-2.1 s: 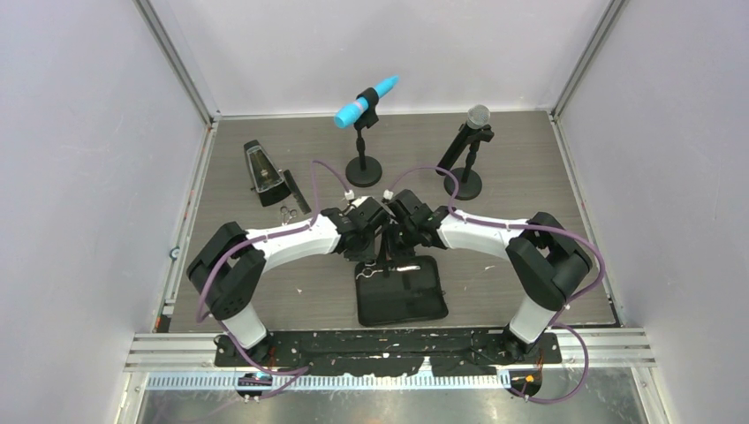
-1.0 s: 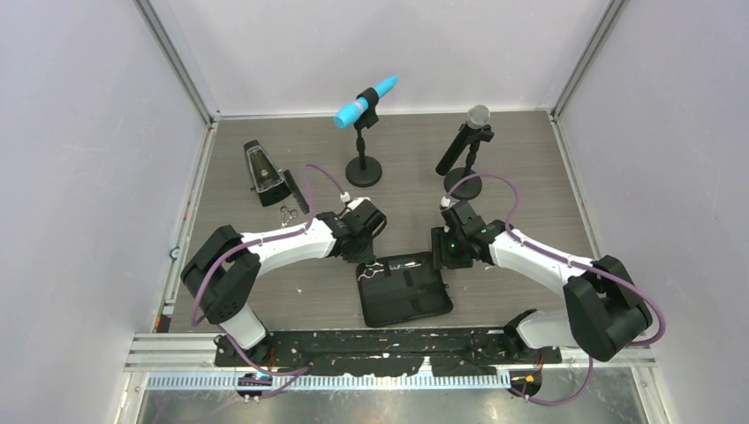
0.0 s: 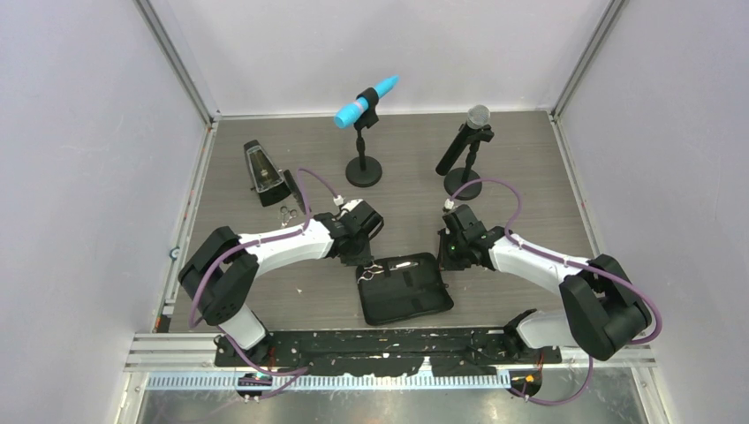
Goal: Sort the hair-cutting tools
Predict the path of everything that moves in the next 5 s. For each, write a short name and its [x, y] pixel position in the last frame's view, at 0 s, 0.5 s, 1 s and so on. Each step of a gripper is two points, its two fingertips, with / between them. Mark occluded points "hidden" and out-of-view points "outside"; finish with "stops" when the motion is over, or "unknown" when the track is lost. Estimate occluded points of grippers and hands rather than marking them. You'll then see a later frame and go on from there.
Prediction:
silver scissors: [385, 268] [388, 270] [390, 271] [389, 270] [388, 269] [387, 270] [387, 272] [388, 273] [389, 276] stops
robot's left gripper: [363, 261]/[365, 261] [367, 262]/[369, 262] [374, 263]/[376, 263] [368, 261]/[383, 259] [355, 257]/[376, 262] [354, 263]/[366, 267] [356, 259]/[372, 264] [372, 272]/[387, 277] [377, 277]/[392, 283] [392, 285]/[408, 288] [374, 262]/[390, 263]
robot's right gripper: [437, 268]/[438, 268] [436, 268]/[438, 268] [436, 268]/[437, 268] [435, 267]/[436, 267] [433, 263]/[435, 263] [432, 262]/[434, 262] [430, 260]/[431, 259] [430, 260]/[431, 259] [429, 259]/[430, 259] [429, 258]/[430, 258] [421, 244]/[438, 243]

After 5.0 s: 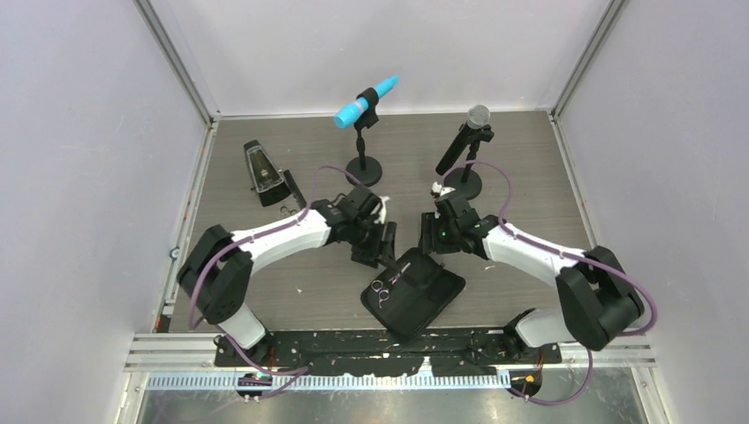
black zip case: [412, 293] [412, 293] [411, 283] [410, 271] stops
silver thinning shears: [284, 230] [284, 230] [284, 230] [284, 230] [284, 230] [284, 230] [285, 229] [296, 224] [304, 223] [310, 224] [313, 225]
black hair clip: hidden [298, 241] [298, 241] [298, 241] [298, 241] [298, 241] [298, 241] [312, 243] [320, 243] [322, 245] [320, 256]
robot's left gripper: [378, 266]/[395, 268] [372, 265]/[384, 267] [323, 236]/[336, 234] [278, 228]/[291, 224] [278, 230]/[291, 225] [266, 225]/[285, 212] [275, 227]/[295, 208] [292, 226]/[309, 210] [305, 230]/[320, 222] [306, 233]/[314, 229] [318, 241]/[322, 240]
robot's right gripper: [421, 248]/[436, 247] [432, 261]/[443, 260] [414, 242]/[422, 241] [399, 224]/[414, 219] [405, 236]/[420, 230] [410, 244]/[425, 238] [415, 250]/[430, 243] [419, 251]/[435, 245] [422, 252]/[437, 246] stops

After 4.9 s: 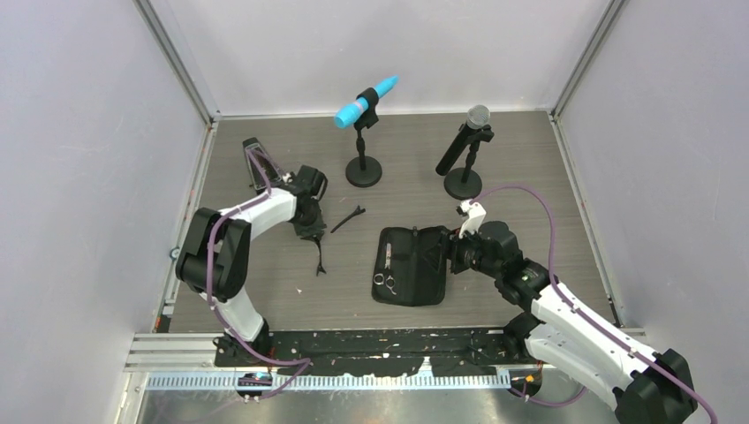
black zip case: [410, 266] [410, 266] [410, 266] [410, 266] [410, 266] [410, 266] [410, 266] [410, 266] [410, 266] [404, 269] [394, 276]
silver thinning shears: [312, 225] [318, 231] [318, 232] [318, 234] [355, 244] [375, 250] [381, 252] [398, 241] [425, 229] [435, 228] [435, 231]
robot's left gripper: [316, 239]/[319, 238] [313, 248]/[331, 246] [319, 243]/[325, 242] [319, 233]/[320, 233] [354, 240]/[355, 240] [376, 248]/[377, 249] [380, 252]/[382, 252] [369, 251]/[387, 257] [364, 278]/[377, 282] [371, 285]/[381, 288] [348, 273]/[356, 275]
robot's right gripper: [422, 257]/[438, 251] [422, 257]/[438, 252] [422, 258]/[438, 254] [423, 257]/[440, 252] [404, 248]/[419, 243] [385, 228]/[399, 227] [382, 224]/[387, 224] [394, 221]/[395, 221] [445, 203]/[446, 204] stops

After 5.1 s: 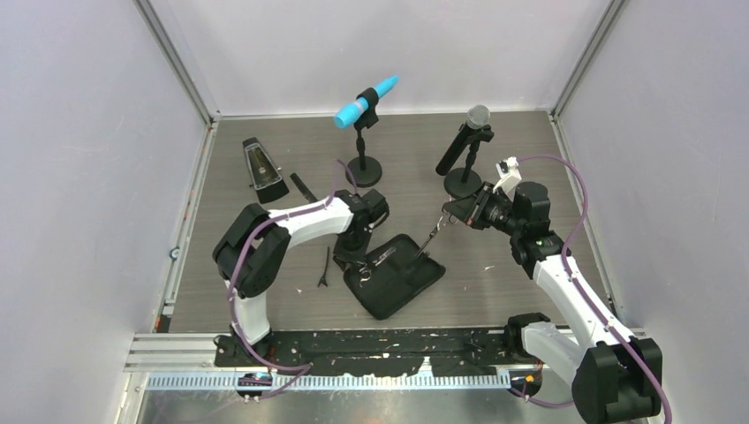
silver scissors: [372, 264] [371, 260] [371, 260] [371, 260] [371, 260] [371, 261] [374, 262] [382, 265] [390, 267] [389, 263] [387, 254]
silver thinning shears: [435, 231] [434, 234] [434, 238] [432, 238] [423, 238] [414, 240] [415, 248] [419, 258] [422, 266] stops
robot's left gripper: [345, 269]/[353, 271] [351, 252]/[369, 261] [359, 270]/[374, 281] [364, 274]/[367, 276] [361, 275]/[368, 279] [344, 284]/[355, 286] [350, 294]/[355, 293] [353, 295]/[357, 294] [357, 289]/[359, 288] [356, 276]/[356, 276] [352, 264]/[353, 264]
robot's right gripper: [446, 207]/[448, 207] [446, 209]/[447, 209] [444, 214]/[446, 214] [445, 215]/[446, 216] [434, 209]/[435, 210] [426, 221]/[427, 221] [425, 228]/[426, 228] [413, 239]/[417, 242] [423, 244]/[432, 250] [436, 238]/[456, 244] [442, 230]/[465, 232]

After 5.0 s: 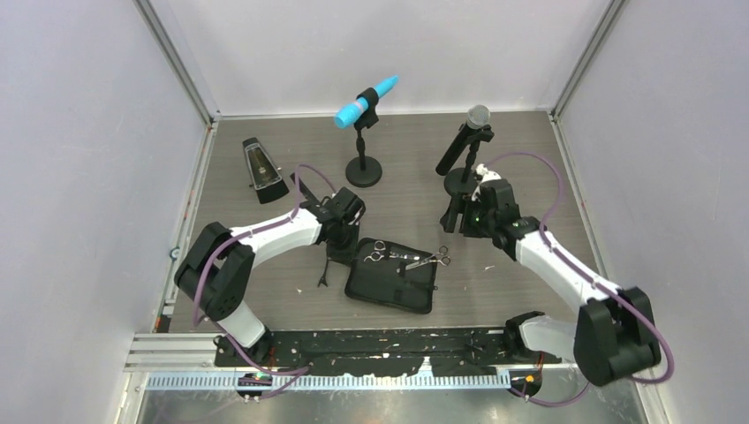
black zip case: [392, 275] [389, 279] [385, 283] [384, 287] [385, 291] [384, 292] [379, 281] stops
silver thinning shears: [426, 261] [418, 268] [411, 275] [407, 280] [406, 285] [402, 287] [395, 275] [394, 273] [398, 272] stops
robot's right gripper: [442, 224]/[465, 227] [441, 255]/[457, 255] [431, 272]/[440, 272] [425, 272]/[430, 272] [427, 281]/[432, 282] [418, 292]/[430, 293] [405, 273]/[417, 272] [401, 271]/[419, 268] [398, 262]/[420, 251] [402, 275]/[420, 254] [402, 284]/[420, 265]

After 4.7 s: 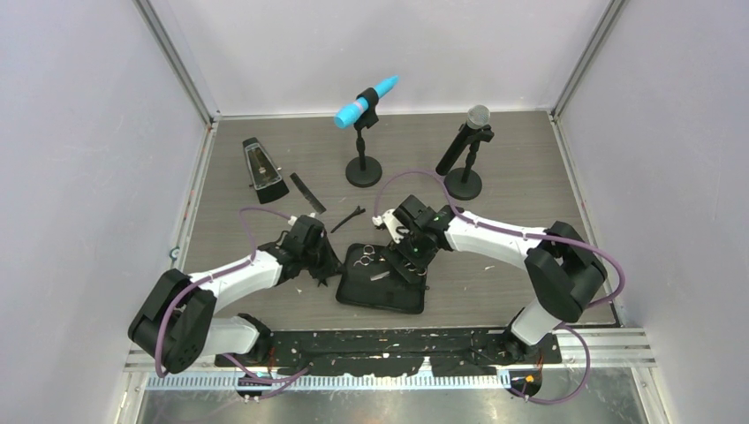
silver thinning shears: [400, 272] [399, 272] [395, 272] [384, 272] [386, 272] [391, 273] stops
black hair clip: [324, 267] [324, 267] [324, 267] [324, 267] [324, 267] [326, 267] [326, 267] [327, 266] [332, 261] [345, 241] [352, 236]
robot's left gripper: [344, 270]/[345, 269] [344, 270]/[345, 269] [344, 270]/[345, 269] [345, 271]/[345, 270] [346, 272]/[347, 271] [352, 268]/[362, 263] [308, 263]/[329, 258] [318, 267]/[329, 267] [330, 263]/[331, 263] [347, 238]/[347, 237] [354, 235]/[354, 234]
robot's right gripper: [403, 281]/[420, 260] [404, 284]/[423, 266] [402, 287]/[418, 273] [392, 288]/[400, 282] [391, 285]/[408, 272] [418, 272]/[440, 264] [420, 269]/[442, 261] [422, 271]/[444, 263] [413, 269]/[433, 260] [363, 270]/[380, 254] [348, 261]/[363, 249]

